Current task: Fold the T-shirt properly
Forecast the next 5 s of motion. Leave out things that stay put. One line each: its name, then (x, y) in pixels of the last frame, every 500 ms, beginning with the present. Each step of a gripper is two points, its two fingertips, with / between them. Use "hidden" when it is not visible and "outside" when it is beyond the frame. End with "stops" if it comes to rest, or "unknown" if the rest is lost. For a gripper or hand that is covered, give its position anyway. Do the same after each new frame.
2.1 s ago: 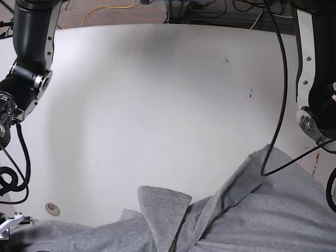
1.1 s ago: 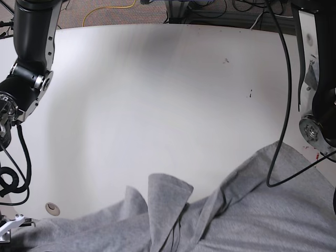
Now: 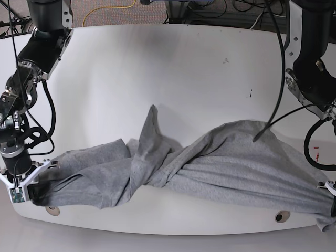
grey T-shirt: (192, 169) (187, 141) (182, 117) (183, 109) (185, 107) (186, 106) (186, 106) (186, 106) (186, 106) (186, 106) (187, 115)
robot's left gripper: outside/(335, 220) (321, 177)/(320, 176) (313, 135)/(312, 135) (313, 110)/(313, 110) (312, 102)/(311, 102) (312, 103)/(311, 103) (310, 104)/(309, 104) (310, 104)/(309, 104) (310, 104)/(309, 104) (310, 104)/(309, 104) (306, 130)/(306, 130)
robot's right gripper: (33, 202)/(31, 202) (49, 161)/(47, 161) (65, 124)/(64, 125) (76, 100)/(75, 100) (97, 84)/(72, 84) (104, 116)/(79, 117) (129, 124)/(106, 128) (134, 124)/(113, 127) (143, 124)/(126, 128) (134, 126)/(133, 126) (111, 142)/(110, 142)

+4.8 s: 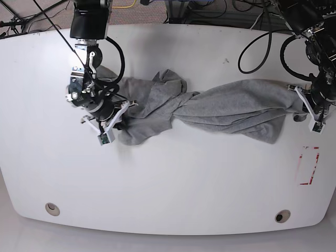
grey T-shirt: (186, 106) (189, 128) (185, 152) (184, 199) (186, 213) (189, 218) (186, 161) (181, 134) (179, 125) (179, 119) (180, 117)
robot's left gripper: (306, 114)/(305, 113) (303, 161)/(302, 160) (311, 210)/(310, 209) outside outside outside (318, 192)/(317, 192) (310, 134)/(310, 134) (310, 108)/(309, 107) (309, 90)/(308, 89) (308, 90)/(307, 89)
robot's right gripper: (126, 130)/(125, 130) (97, 162)/(96, 162) (64, 207)/(63, 207) outside outside outside (55, 192)/(54, 192) (67, 137)/(66, 137) (80, 103)/(80, 104) (85, 83)/(85, 83) (101, 77)/(79, 82)

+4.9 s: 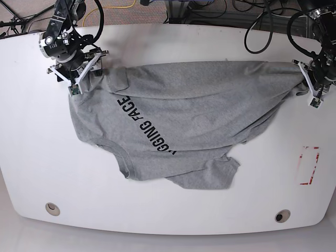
grey T-shirt: (180, 117) (180, 116) (181, 114) (181, 114) (181, 114) (182, 113) (183, 110) (184, 106) (179, 91) (177, 84) (177, 83)
robot's left gripper: (308, 90)/(307, 89) (308, 85)/(308, 85) (312, 86)/(311, 86) (312, 87)/(311, 87) (312, 87)/(311, 87) (313, 92)/(312, 92) (313, 93)/(312, 93) (315, 102)/(314, 102) (311, 116)/(311, 116) (304, 126)/(303, 125) (304, 125)/(304, 125)
robot's right gripper: (97, 77)/(81, 81) (102, 102)/(78, 106) (113, 146)/(89, 152) (138, 166)/(117, 174) (144, 170)/(125, 176) (141, 161)/(122, 167) (129, 158)/(125, 160) (114, 137)/(112, 137) (106, 103)/(104, 103) (112, 94)/(90, 100) (105, 136)/(81, 141)

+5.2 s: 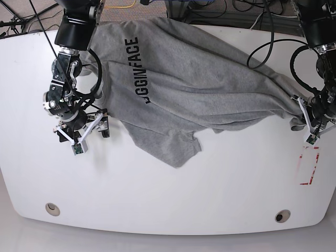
grey T-shirt: (177, 83) (177, 83) (178, 83) (178, 82) (178, 82) (178, 84) (172, 97) (179, 155) (201, 218) (205, 223) (193, 185)
robot's left gripper: (304, 126)/(303, 125) (305, 125)/(304, 125) (305, 125)/(304, 125) (304, 125)/(303, 125) (304, 126)/(303, 125) (304, 128)/(303, 128) (306, 158)/(306, 158) (322, 215)/(321, 214) outside outside (320, 198)/(319, 198)
robot's right gripper: (106, 139)/(83, 144) (111, 125)/(89, 129) (117, 107)/(95, 112) (123, 102)/(101, 107) (119, 106)/(117, 106) (110, 113)/(108, 113) (86, 151)/(84, 151) (59, 219)/(57, 220) outside (21, 251)/outside (52, 156)/(50, 157)

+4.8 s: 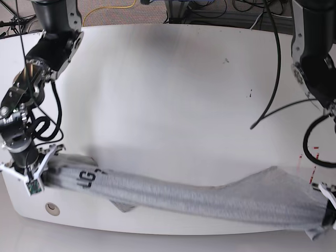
grey T-shirt: (194, 195) (190, 163) (185, 131) (183, 113) (183, 110) stops
robot's left gripper: (329, 233)/(328, 232) (312, 135)/(311, 135) (306, 103)/(305, 103) (307, 96)/(306, 95) (306, 92)/(304, 90) (319, 92)/(299, 82) outside/(316, 112) (322, 105)/(302, 98) (298, 88)/(285, 82) (305, 78)/(296, 75) (308, 74)/(299, 72)
robot's right gripper: (40, 188)/(38, 189) (84, 110)/(82, 111) (90, 80)/(88, 81) (92, 69)/(88, 71) (98, 65)/(88, 69) (105, 59)/(86, 66) (101, 58)/(81, 63) (102, 64)/(83, 68) (117, 69)/(98, 75) (122, 60)/(112, 64) (98, 55)/(88, 60)

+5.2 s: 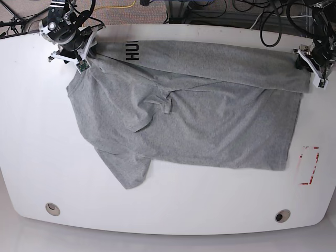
robot's left gripper: (308, 74)/(299, 72) (308, 74)/(299, 72) (308, 74)/(298, 71) (311, 74)/(302, 71) (324, 85)/(310, 81) (292, 99)/(279, 93) (300, 87)/(288, 82) stops
robot's right gripper: (92, 55)/(82, 60) (68, 61)/(58, 65) (70, 62)/(60, 67) (89, 59)/(79, 63) (102, 60)/(93, 64) (103, 50)/(94, 53) (85, 50)/(76, 53) (79, 44)/(69, 48) (84, 65)/(74, 68) (120, 100)/(105, 108) (134, 116)/(118, 127)

